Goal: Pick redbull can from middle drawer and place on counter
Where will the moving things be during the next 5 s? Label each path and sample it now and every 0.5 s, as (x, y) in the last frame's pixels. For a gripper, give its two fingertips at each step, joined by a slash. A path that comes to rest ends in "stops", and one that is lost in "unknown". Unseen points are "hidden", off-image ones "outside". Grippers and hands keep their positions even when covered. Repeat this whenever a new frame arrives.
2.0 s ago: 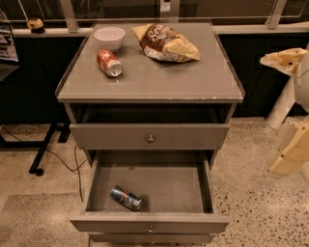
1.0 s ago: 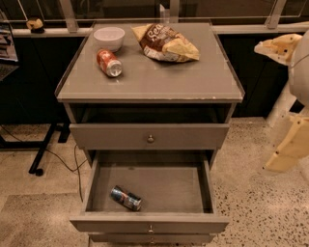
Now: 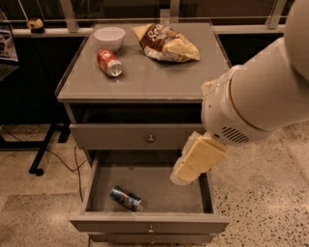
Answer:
robot gripper with yellow fingers: (175, 181)/(202, 87) (169, 183)/(200, 91) (155, 187)/(198, 109) (146, 188)/(184, 119) (136, 189)/(171, 129) (130, 190)/(163, 136) (130, 191)/(165, 137) (127, 192)/(164, 144) (122, 191)/(159, 146) (117, 190)/(153, 147) (114, 192)/(149, 151)

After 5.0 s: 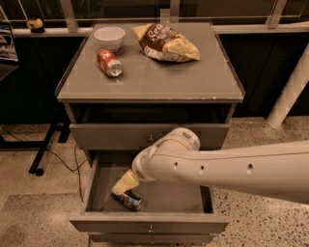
robot gripper with yellow fingers: (114, 192)/(149, 151) (118, 190)/(150, 154) (121, 188)/(149, 158) (116, 195)/(145, 165) (113, 202)/(142, 170) (113, 202)/(141, 172) (112, 203)/(141, 173) (105, 215)/(135, 184) (103, 220)/(134, 189) (102, 217)/(133, 186) (101, 215)/(133, 185)

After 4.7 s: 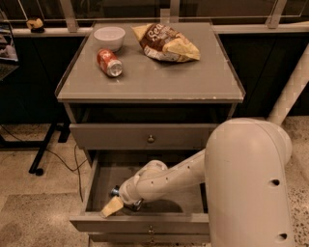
blue and silver Red Bull can: (127, 198) (127, 198) (127, 198) (127, 198) (127, 198) (127, 198) (127, 198) (127, 198) (128, 197) (129, 195) (131, 194)
robot gripper with yellow fingers: (102, 216)/(133, 185) (101, 215)/(133, 185) (100, 215)/(132, 185) (102, 211)/(134, 182) (104, 206)/(135, 179) (106, 203)/(136, 178) (110, 202)/(139, 179) (111, 203)/(139, 182) (113, 203)/(138, 184) (117, 200)/(137, 186) (120, 198)/(136, 187)

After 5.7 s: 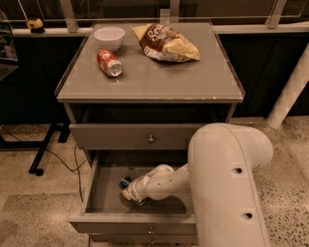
blue and silver Red Bull can: (133, 191) (133, 191) (135, 190) (131, 193) (127, 194) (122, 195) (122, 191) (122, 177) (125, 160) stops
robot gripper with yellow fingers: (124, 194)/(135, 186) (125, 194)/(135, 186) (127, 193)/(137, 185) (123, 195)/(134, 187) (118, 196)/(130, 188) (113, 197)/(126, 188) (112, 194)/(125, 185) (112, 179)/(125, 168) (115, 163)/(127, 150) (114, 162)/(126, 149) (113, 161)/(125, 146)

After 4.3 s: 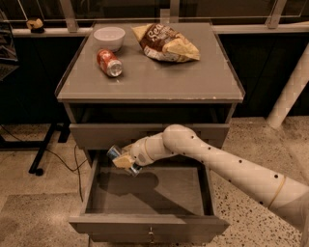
blue and silver Red Bull can: (124, 161) (124, 159) (125, 151) (126, 144) (126, 135) (130, 119) (136, 100) (140, 87) (138, 86) (137, 83) (141, 73)
robot gripper with yellow fingers: (114, 163)/(126, 150) (113, 161)/(125, 147) (113, 154)/(126, 138) (113, 147)/(126, 129) (114, 138)/(126, 120) (117, 123)/(129, 103) (123, 104)/(135, 84) (127, 91)/(140, 71) (125, 90)/(137, 70) (124, 87)/(136, 67) (129, 77)/(139, 58)

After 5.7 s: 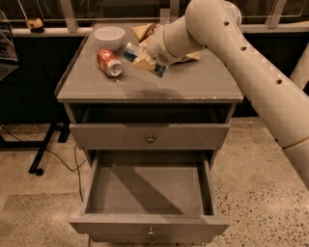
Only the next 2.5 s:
blue and silver Red Bull can: (146, 60) (150, 64) (153, 69) (151, 71) (150, 74) (145, 79)
robot gripper with yellow fingers: (134, 65)/(143, 47) (139, 68)/(148, 50) (141, 73)/(150, 56) (139, 75)/(150, 56) (137, 79)/(151, 57) (135, 89)/(156, 51)

